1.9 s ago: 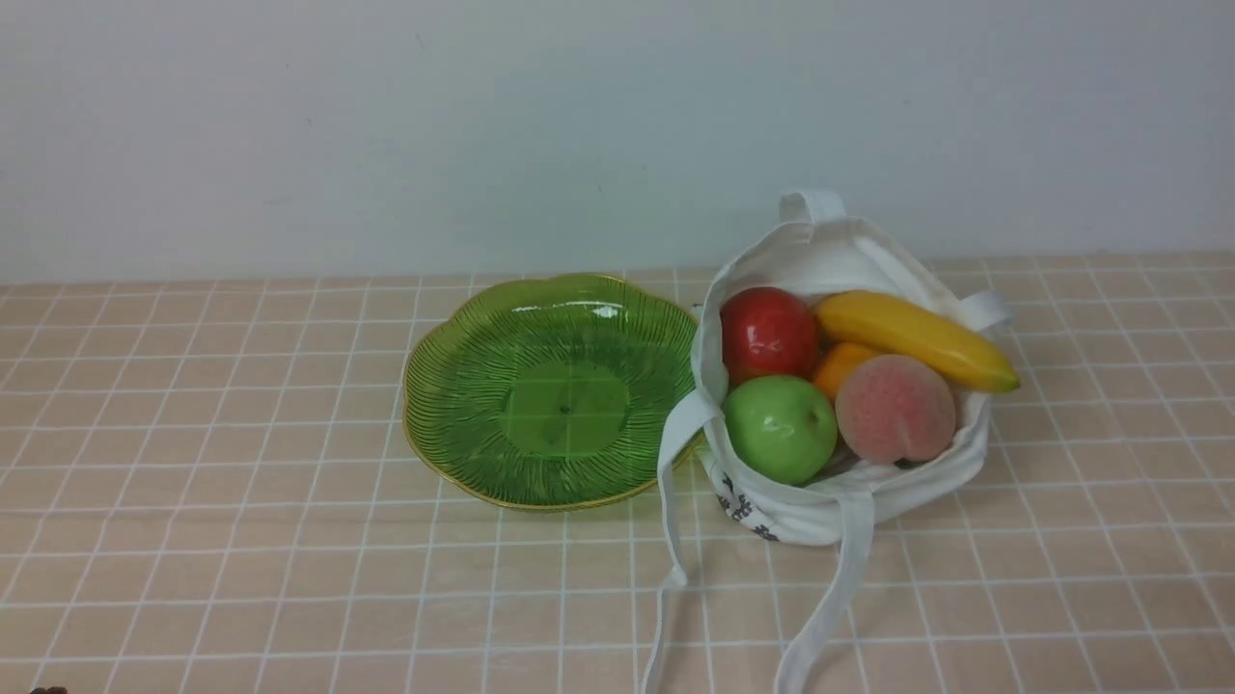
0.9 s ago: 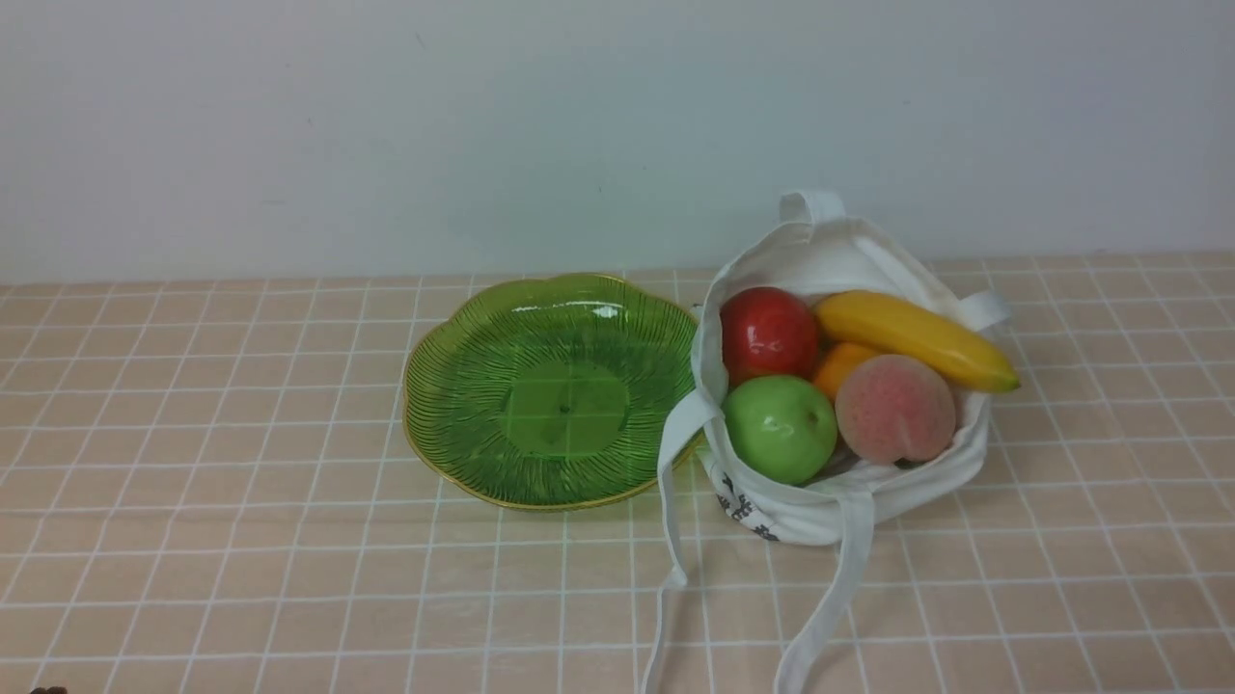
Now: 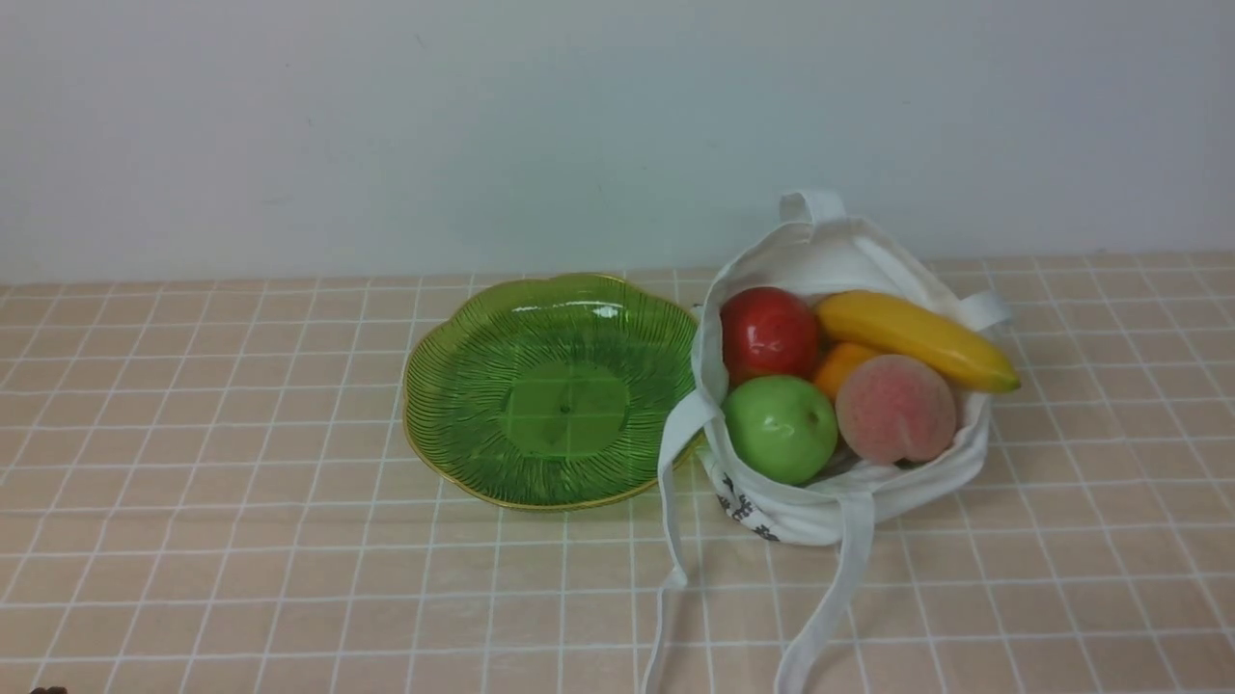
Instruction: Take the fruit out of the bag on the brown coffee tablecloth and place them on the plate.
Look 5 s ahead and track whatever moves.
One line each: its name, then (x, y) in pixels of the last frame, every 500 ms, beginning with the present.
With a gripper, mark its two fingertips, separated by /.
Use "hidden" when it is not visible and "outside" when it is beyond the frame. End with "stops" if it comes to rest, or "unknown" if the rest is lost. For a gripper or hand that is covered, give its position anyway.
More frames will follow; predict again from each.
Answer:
yellow banana: (911, 335) (911, 335) (911, 335) (911, 335) (908, 339) (903, 345) (911, 345) (927, 327) (969, 288) (788, 251) (621, 245)
robot's right gripper: outside outside (1079, 609)/(1092, 609) (918, 347)/(999, 325) (919, 354)/(990, 335) (913, 364)/(971, 348) (922, 358)/(974, 342) (946, 333)/(982, 323) (992, 282)/(1033, 272) (913, 215)/(950, 213) (633, 261)/(667, 254)

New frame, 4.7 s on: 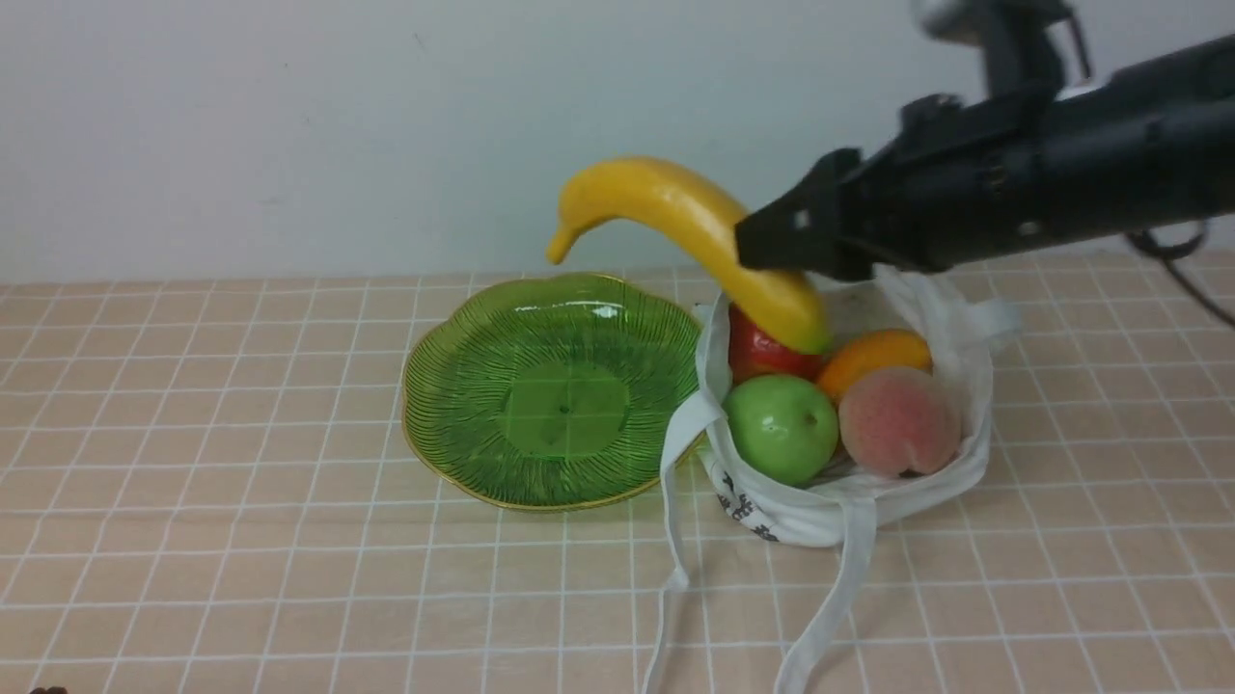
yellow banana: (693, 237) (573, 251) (585, 345) (579, 374) stops
robot's right gripper: (753, 239)/(786, 234) (599, 259)/(633, 252) (587, 303)/(654, 275) (952, 111)/(960, 107) outside outside outside outside outside stops

